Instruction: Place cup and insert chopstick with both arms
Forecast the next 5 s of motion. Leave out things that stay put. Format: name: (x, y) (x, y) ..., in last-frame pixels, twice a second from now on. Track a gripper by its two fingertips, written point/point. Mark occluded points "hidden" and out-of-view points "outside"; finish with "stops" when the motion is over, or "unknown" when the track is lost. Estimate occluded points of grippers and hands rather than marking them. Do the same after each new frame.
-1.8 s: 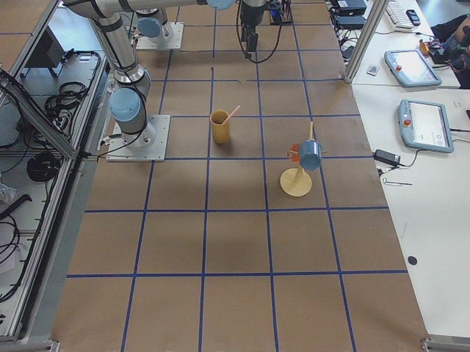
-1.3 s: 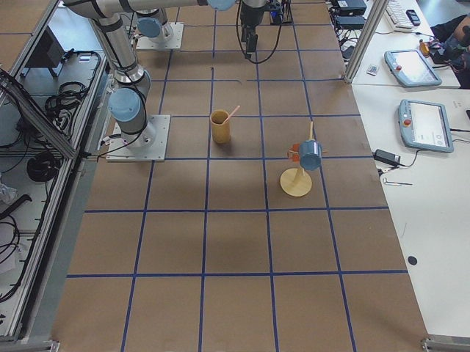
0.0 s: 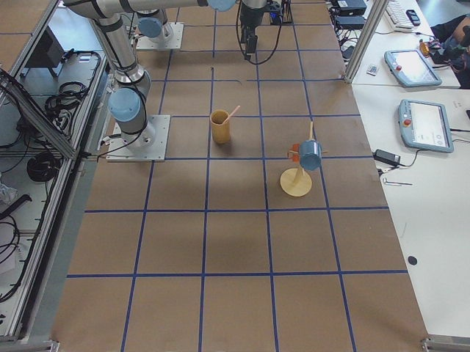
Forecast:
left gripper: (247, 60)/(249, 56) (246, 63)/(248, 59) (246, 66)/(248, 61) (245, 69)/(248, 64) (243, 86)/(245, 81) (240, 104)/(242, 99) (239, 113)/(241, 107) stops
right gripper: outside outside outside outside outside (248, 20)/(250, 18) (249, 23)/(251, 20) (250, 27)/(252, 24) (251, 32)/(253, 29) (257, 48)/(259, 45) (263, 60)/(265, 57)

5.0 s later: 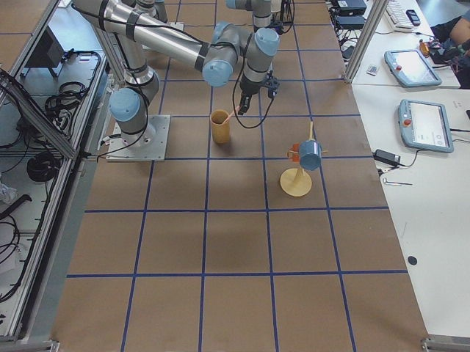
pink chopstick: (228, 119) (228, 119) (227, 118) (227, 117) (227, 115) (231, 102) (245, 85) (262, 67) (265, 58) (269, 48) (271, 44)
left gripper: (239, 115)/(241, 111) (238, 115)/(240, 112) (238, 114)/(239, 111) (238, 111)/(239, 109) (238, 108)/(240, 106) (243, 92)/(245, 91) (256, 72)/(257, 70) (270, 51)/(271, 50) (271, 41)/(273, 40) (272, 31)/(274, 30) (273, 26)/(274, 25)
right gripper: (262, 62)/(264, 59) (267, 42)/(269, 39) outside outside outside outside outside outside outside outside outside

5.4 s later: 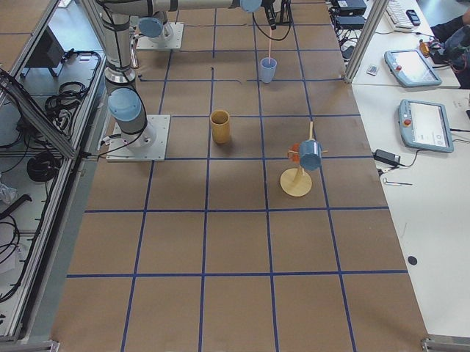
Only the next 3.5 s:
pink chopstick: (270, 47) (266, 64) stops
left gripper: (272, 29)/(274, 28) (272, 33)/(275, 30) (265, 43)/(268, 40) (257, 55)/(260, 51) (249, 67)/(251, 62) (242, 65)/(242, 62) (243, 67)/(244, 63) (245, 67)/(246, 63)

